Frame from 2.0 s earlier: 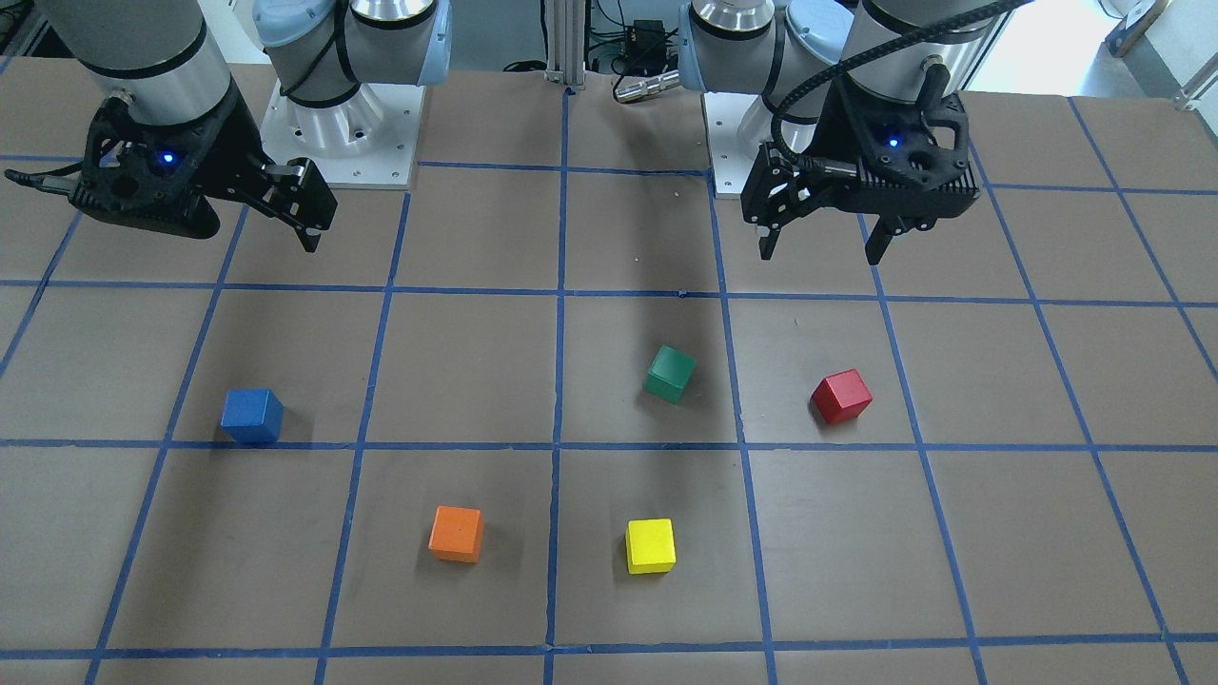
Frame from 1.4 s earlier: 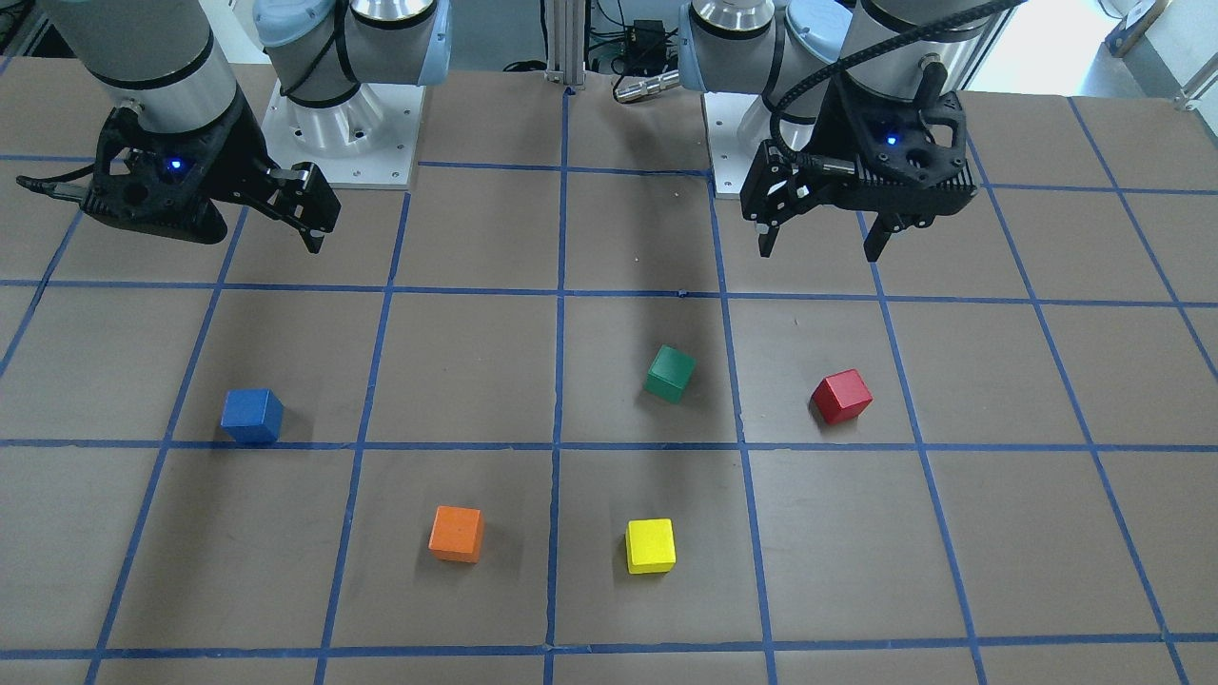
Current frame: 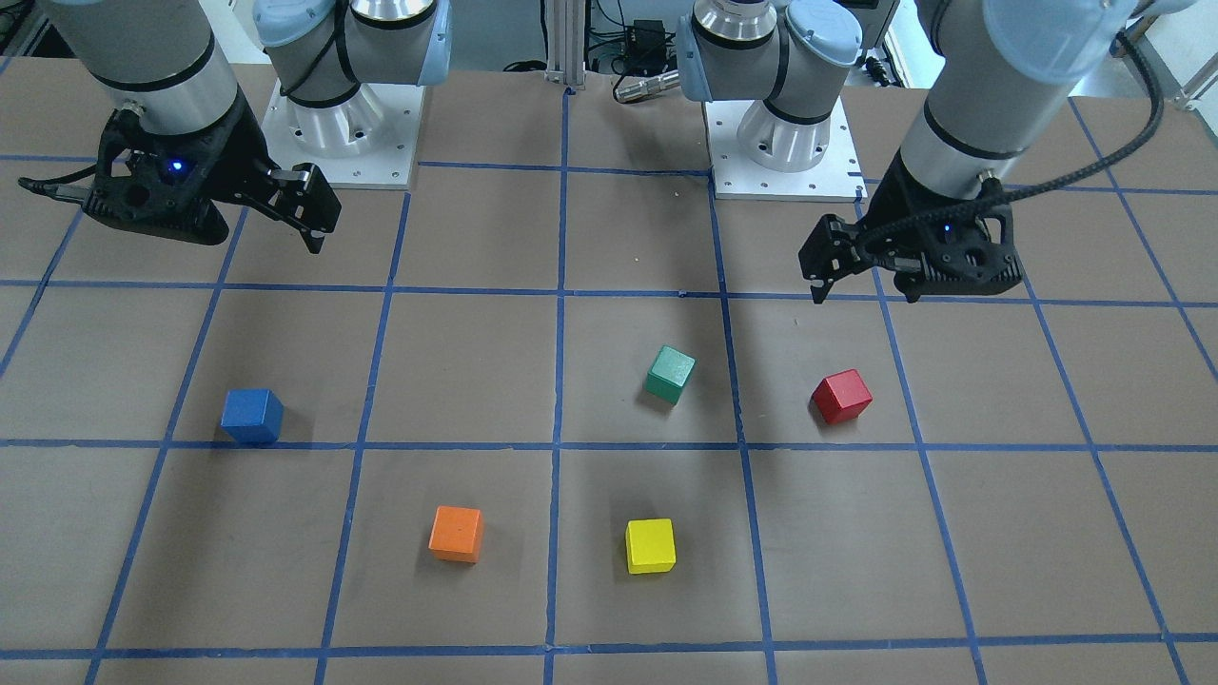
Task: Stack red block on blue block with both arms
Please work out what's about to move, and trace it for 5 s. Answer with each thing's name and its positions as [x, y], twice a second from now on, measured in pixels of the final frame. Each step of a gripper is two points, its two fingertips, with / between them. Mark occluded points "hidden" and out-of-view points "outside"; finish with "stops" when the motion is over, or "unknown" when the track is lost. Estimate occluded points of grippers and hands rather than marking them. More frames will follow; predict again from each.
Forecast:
red block: [841, 396] [841, 396] [841, 396] [837, 403] [825, 411] [698, 417] [581, 423] [562, 432] [550, 438] stops
robot's left gripper: [900, 295]/[816, 296] [902, 356]/[834, 364] [868, 380]/[807, 387] [850, 394]/[815, 398] [842, 403]/[804, 405] [724, 412]/[680, 406] [601, 417]/[558, 410] [573, 429]/[533, 422] [576, 436]/[524, 427] [603, 423]/[530, 411] [729, 376]/[646, 366]
robot's right gripper: [316, 246]/[223, 231] [316, 246]/[223, 231] [317, 247]/[224, 231] [317, 247]/[224, 231] [317, 247]/[224, 231] [317, 247]/[224, 232] [306, 250]/[212, 236] [293, 268]/[196, 254] [292, 271]/[194, 257] [297, 277]/[200, 263] [309, 293]/[216, 279]

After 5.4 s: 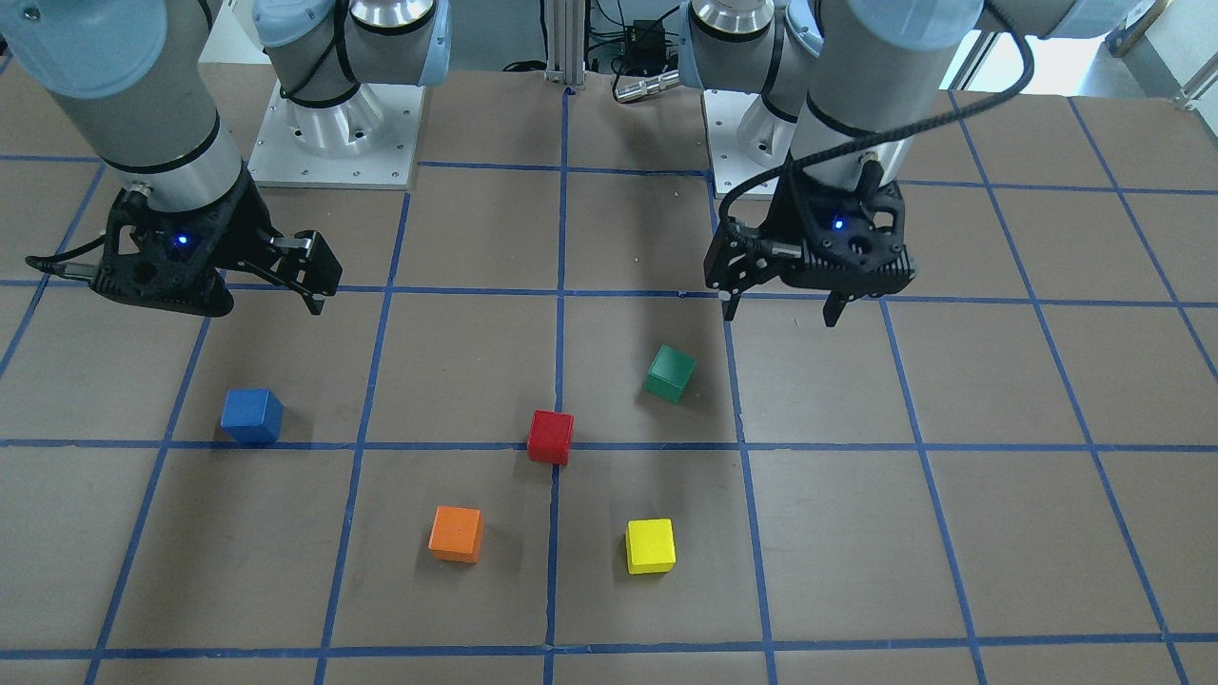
red block: [550, 438] [550, 438] [550, 438] [550, 438] [550, 438] [550, 438] [550, 438] [550, 438] [551, 433] [539, 421] [439, 390]
robot's left gripper: [821, 322]/[730, 316] [865, 273]/[768, 270] stops
robot's right gripper: [318, 306]/[225, 294] [367, 342]/[277, 330] [419, 364]/[332, 352] [487, 398]/[405, 391] [516, 412]/[437, 407] [559, 435]/[485, 430] [576, 442]/[506, 439] [592, 440]/[525, 438] [580, 441]/[540, 437] [563, 424]/[521, 422] [471, 386]/[426, 384]

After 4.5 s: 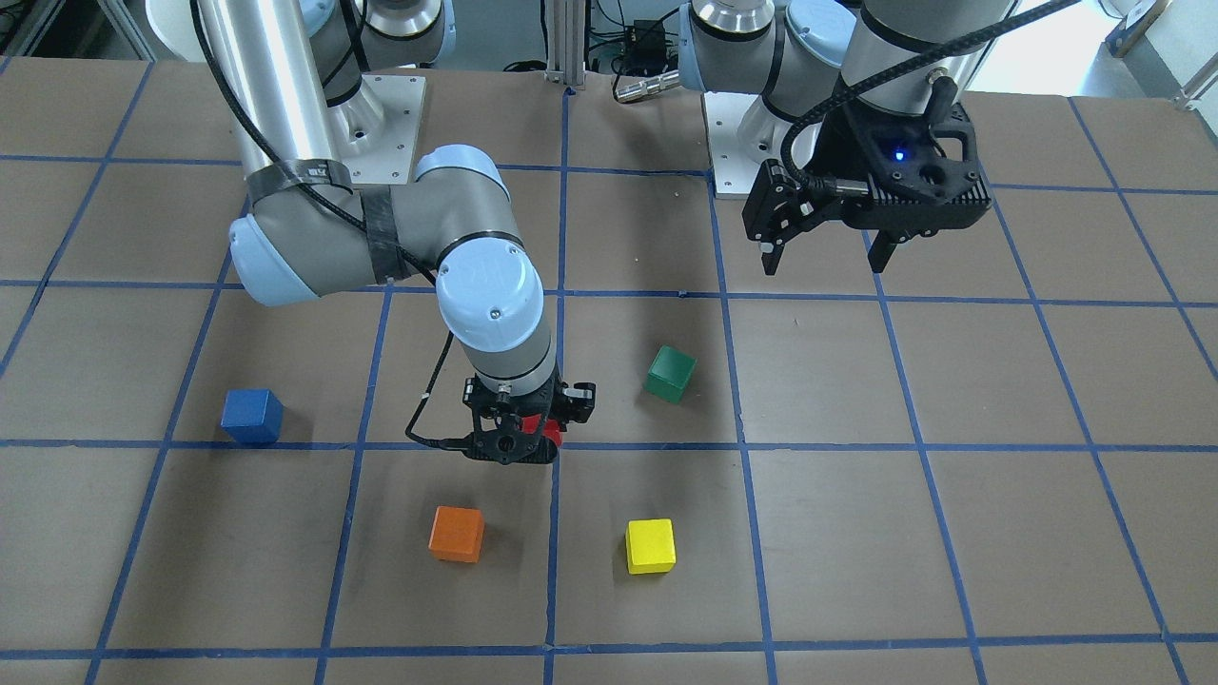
red block: [539, 421] [437, 390] [337, 360] [261, 360] [241, 370] [227, 382] [221, 391] [226, 392] [232, 393] stops
robot's right gripper: [562, 424]/[520, 421] [470, 385]/[424, 383] [367, 362]/[319, 358] [292, 361]/[243, 360] [237, 378]/[189, 381] [241, 391]/[194, 394] [247, 393]/[202, 396] [257, 393]/[212, 397] stops

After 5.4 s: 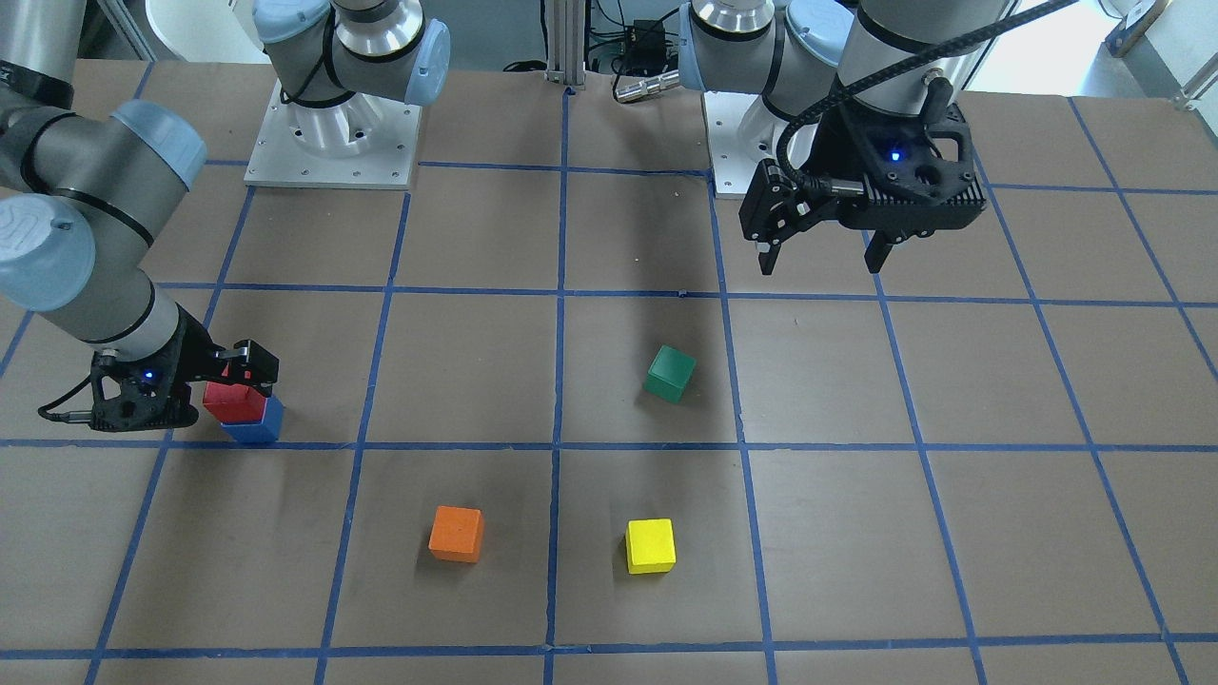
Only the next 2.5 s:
robot's right gripper: [267, 391]/[192, 398] [232, 383]/[148, 387] [202, 338]/[108, 336] [256, 297]/[160, 296] [303, 267]/[207, 269] [324, 243]/[232, 246]

